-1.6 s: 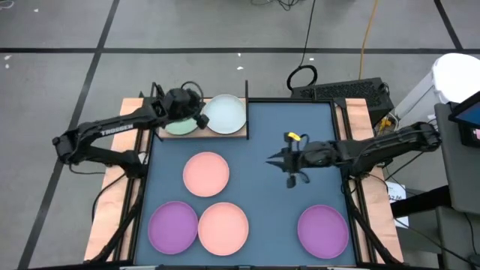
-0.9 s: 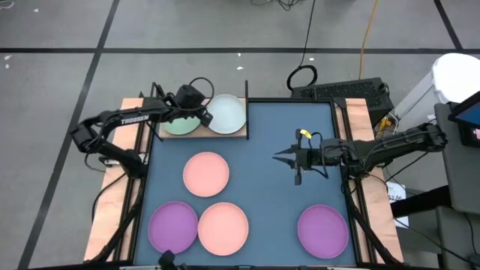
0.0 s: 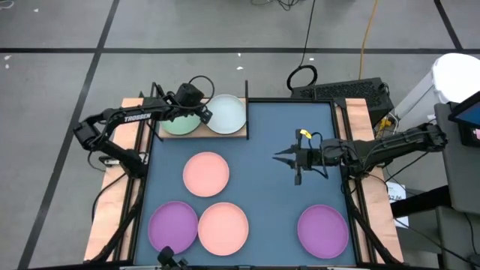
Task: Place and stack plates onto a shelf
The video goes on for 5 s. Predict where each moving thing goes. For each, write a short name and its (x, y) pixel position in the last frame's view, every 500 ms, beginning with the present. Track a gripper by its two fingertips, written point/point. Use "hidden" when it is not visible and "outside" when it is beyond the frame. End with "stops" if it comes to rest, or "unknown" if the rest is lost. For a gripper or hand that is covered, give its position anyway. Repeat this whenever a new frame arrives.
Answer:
robot's left gripper: (204, 105)/(204, 105) (206, 107)/(206, 107) (207, 106)/(207, 106) (217, 115)/(217, 115) (227, 124)/(227, 124) (221, 146)/(221, 146) (216, 156)/(216, 156) stops
robot's right gripper: (273, 157)/(273, 155) (273, 158)/(273, 155) (273, 158)/(273, 155) (273, 153)/(273, 151) (267, 132)/(268, 132) (252, 121)/(252, 121) (244, 114)/(244, 114) stops

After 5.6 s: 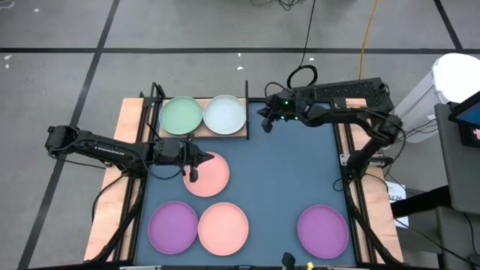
pink plate: (205, 174) (205, 174) (205, 174) (205, 174) (205, 174) (206, 174) (207, 173) (206, 172) (212, 161) (221, 141) (222, 127)
robot's left gripper: (214, 157)/(214, 157) (213, 162)/(213, 162) (207, 180)/(207, 181) (200, 186)/(200, 191) (200, 195)/(199, 200) (202, 193)/(201, 198) (198, 192)/(197, 197) (198, 192)/(198, 194) (208, 190)/(208, 191) (216, 154)/(216, 155) (215, 128)/(215, 129)
robot's right gripper: (256, 112)/(256, 112) (268, 121)/(268, 121) (269, 127)/(269, 127) (267, 139)/(267, 139) (269, 165)/(269, 165) (269, 171)/(269, 171) (269, 171)/(269, 171) (269, 171)/(269, 171) (269, 168)/(269, 168) (269, 167)/(269, 167) (268, 160)/(268, 160)

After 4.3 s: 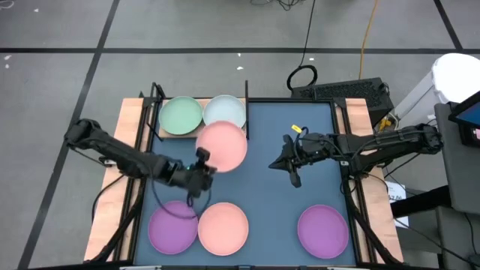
pink plate: (221, 146) (222, 133) (222, 119) (223, 105) (224, 108) (224, 110) stops
robot's left gripper: (216, 169)/(216, 170) (216, 136)/(216, 137) (216, 125)/(216, 126) (222, 126)/(222, 126) (225, 128)/(225, 129) (225, 128)/(225, 129) (223, 129)/(223, 131) (224, 125)/(225, 132) (215, 105)/(218, 110) (205, 108)/(206, 109) (204, 112)/(204, 113)

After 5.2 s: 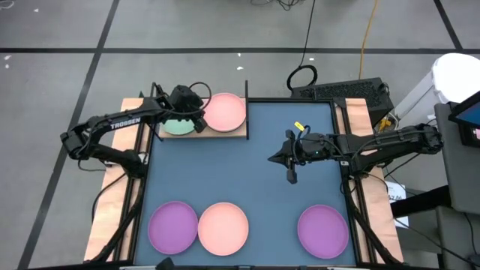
robot's left gripper: (204, 112)/(204, 113) (204, 114)/(204, 115) (203, 113)/(204, 114) (204, 114)/(204, 115) (214, 128)/(214, 129) (222, 170)/(222, 171) (212, 223)/(209, 232) (212, 245)/(206, 260) (210, 251)/(204, 263) (209, 247)/(205, 253) (207, 248)/(206, 250)
robot's right gripper: (268, 159)/(268, 159) (268, 159)/(268, 159) (268, 159)/(268, 159) (268, 159)/(268, 159) (268, 159)/(268, 159) (269, 161)/(269, 161) (271, 174)/(271, 174) (270, 170)/(270, 170) stops

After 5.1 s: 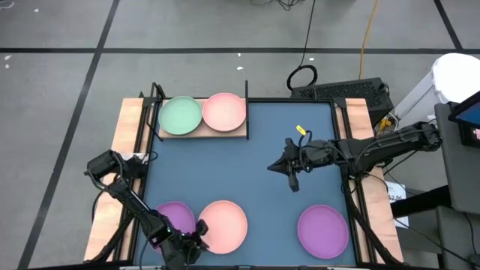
pink plate: (222, 227) (220, 197) (218, 167) (209, 137) (197, 117) (185, 107) (180, 106) (175, 105) (178, 108) (179, 109) (180, 113)
robot's left gripper: (208, 248)/(207, 249) (214, 239)/(214, 240) (211, 195)/(211, 196) (210, 164)/(211, 164) (204, 142)/(205, 143) (194, 126)/(195, 126) (192, 123)/(193, 124) (189, 121)/(189, 122) (191, 124)/(192, 125) stops

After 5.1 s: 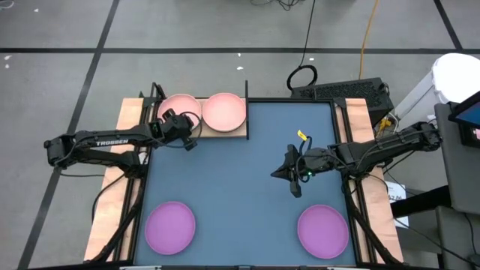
robot's left gripper: (190, 123)/(192, 126) (192, 121)/(195, 124) (187, 101)/(190, 102) (178, 87)/(181, 88) (186, 88)/(189, 88) (185, 91)/(188, 91) (184, 93)/(188, 93) (184, 94)/(187, 94) (186, 92)/(190, 92) (188, 92)/(191, 93) (199, 104)/(202, 106)
robot's right gripper: (271, 174)/(271, 174) (271, 175)/(271, 175) (271, 174)/(271, 174) (270, 168)/(270, 168) (269, 160)/(269, 160) stops

